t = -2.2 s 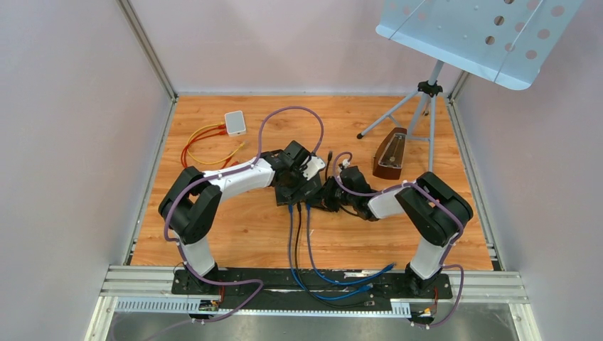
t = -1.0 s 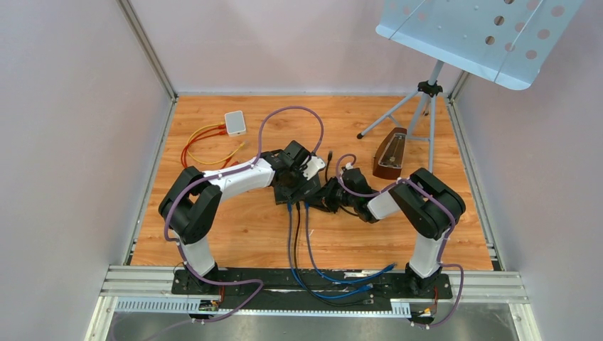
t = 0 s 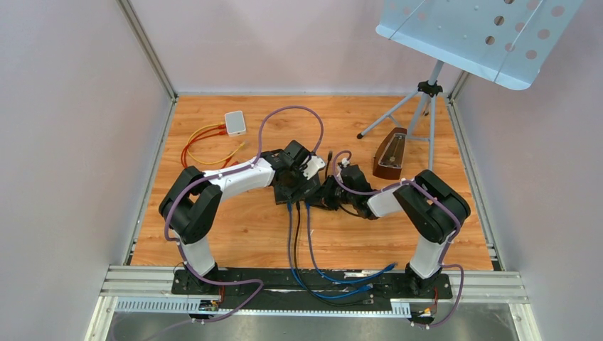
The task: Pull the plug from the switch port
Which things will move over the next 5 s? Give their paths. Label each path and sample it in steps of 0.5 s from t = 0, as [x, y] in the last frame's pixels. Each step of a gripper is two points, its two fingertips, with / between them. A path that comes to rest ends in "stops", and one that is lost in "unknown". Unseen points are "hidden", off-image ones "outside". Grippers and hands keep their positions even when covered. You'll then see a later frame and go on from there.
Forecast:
blue ethernet cable: [321, 275] [322, 279] [322, 279] [322, 279] [323, 279] [325, 280] [337, 275] [348, 257] [349, 213] [346, 209] [341, 208]
robot's left gripper: [287, 186]/[297, 200] [287, 185]/[298, 199] [287, 185]/[298, 199] [274, 172]/[293, 186] [236, 162]/[262, 165] stops
robot's right gripper: [307, 201]/[309, 202] [309, 206]/[310, 207] [307, 203]/[311, 206] [306, 206]/[315, 209] [300, 210]/[310, 211] [310, 217]/[321, 216] [310, 221]/[315, 220] [324, 199]/[325, 199] [349, 157]/[350, 157] [330, 153]/[331, 153] [323, 151]/[333, 153]

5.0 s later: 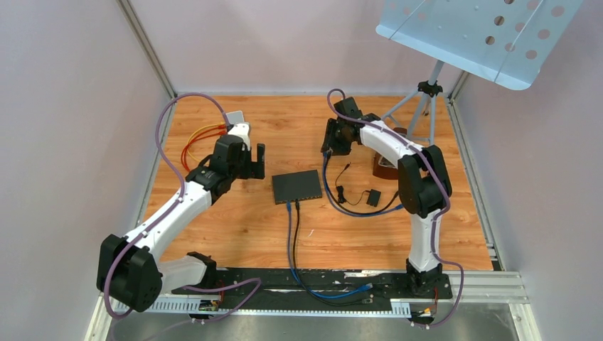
robot's left gripper: [236, 164]/[262, 165] [250, 170]/[273, 172] [267, 174]/[286, 177] [268, 180]/[285, 183] [268, 188]/[283, 189] [270, 188]/[284, 189] stops
robot's right gripper: [323, 151]/[333, 154] [322, 185]/[330, 189] [299, 203]/[305, 207] [298, 204]/[304, 209] [297, 199]/[302, 204] stops

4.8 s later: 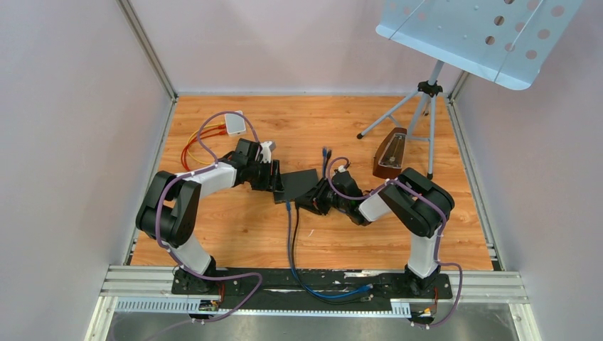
black ethernet cable: [300, 280] [300, 280] [300, 280] [300, 280] [300, 280] [304, 281] [309, 250] [329, 194] [342, 201] [344, 211] [341, 213]
robot's left gripper: [273, 190]/[284, 190] [272, 189]/[284, 190] [273, 189]/[284, 190] [272, 189]/[283, 189] [273, 189]/[283, 189] [274, 190]/[285, 191] [264, 184]/[284, 185] [256, 170]/[278, 171] [255, 172]/[277, 172] stops
robot's right gripper: [296, 199]/[300, 204] [295, 199]/[297, 202] [295, 200]/[297, 202] [295, 201]/[297, 202] [295, 202]/[297, 203] [297, 200]/[298, 201] [307, 173]/[308, 172] [345, 134]/[346, 133] [369, 137]/[371, 136] [339, 150]/[340, 150] [332, 134]/[333, 135]

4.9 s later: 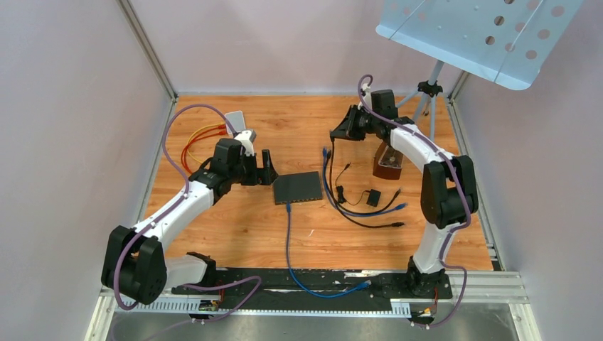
robot's left gripper: [255, 175]/[277, 176] [255, 175]/[277, 175] [256, 177]/[278, 177] [256, 177]/[278, 177] [256, 177]/[278, 177] [255, 177]/[278, 177] [262, 182]/[283, 181] [267, 183]/[286, 182] [272, 185]/[286, 184] stops
robot's right gripper: [332, 134]/[333, 135] [325, 135]/[334, 138] [320, 177]/[327, 180] [328, 187]/[331, 188] [327, 188]/[329, 189] [326, 177]/[329, 178] [302, 202]/[305, 203] [294, 205]/[298, 209] [287, 201]/[292, 206] stops

